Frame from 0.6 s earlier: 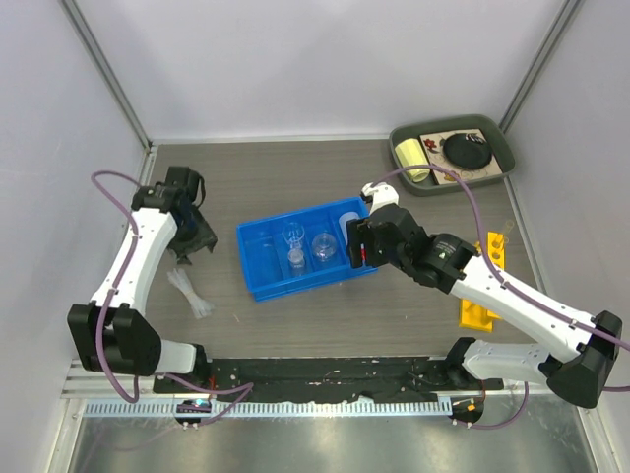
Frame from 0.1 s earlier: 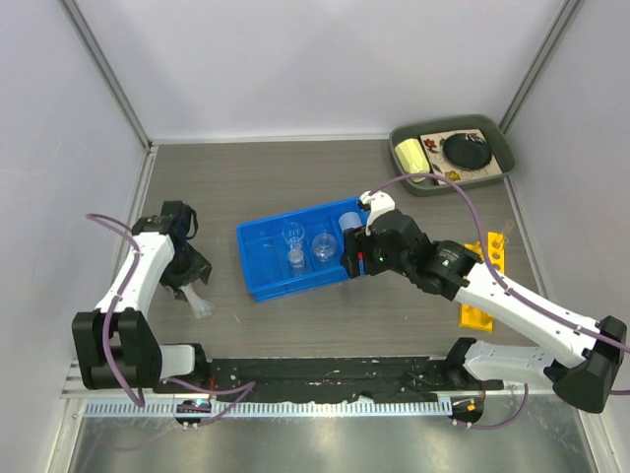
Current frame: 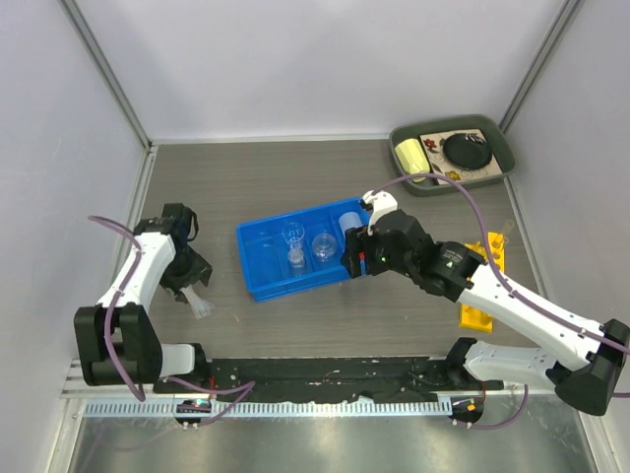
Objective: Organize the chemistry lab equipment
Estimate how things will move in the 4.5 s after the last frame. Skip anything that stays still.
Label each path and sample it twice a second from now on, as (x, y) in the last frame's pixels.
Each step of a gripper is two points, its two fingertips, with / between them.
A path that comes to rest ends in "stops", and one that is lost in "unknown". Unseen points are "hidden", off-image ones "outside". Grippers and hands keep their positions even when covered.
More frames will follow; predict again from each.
bundle of clear plastic pipettes: (190, 293) (190, 292) (189, 288) (211, 232) (247, 220) (261, 244) (261, 255) (262, 262) stops
robot's left gripper: (185, 301)/(203, 285) (184, 304)/(199, 290) (189, 297)/(193, 292) (186, 224)/(190, 221) (260, 219)/(264, 217) (257, 249)/(260, 247) (257, 267)/(260, 266) (259, 269)/(269, 265) (261, 245)/(277, 239) (244, 207)/(274, 199)
robot's right gripper: (343, 260)/(367, 251) (345, 261)/(369, 252) (343, 263)/(367, 254) (336, 264)/(360, 254) (347, 261)/(372, 251) (352, 261)/(378, 251) (353, 261)/(378, 252) (353, 263)/(379, 254) (352, 260)/(379, 251) (338, 228)/(375, 218)

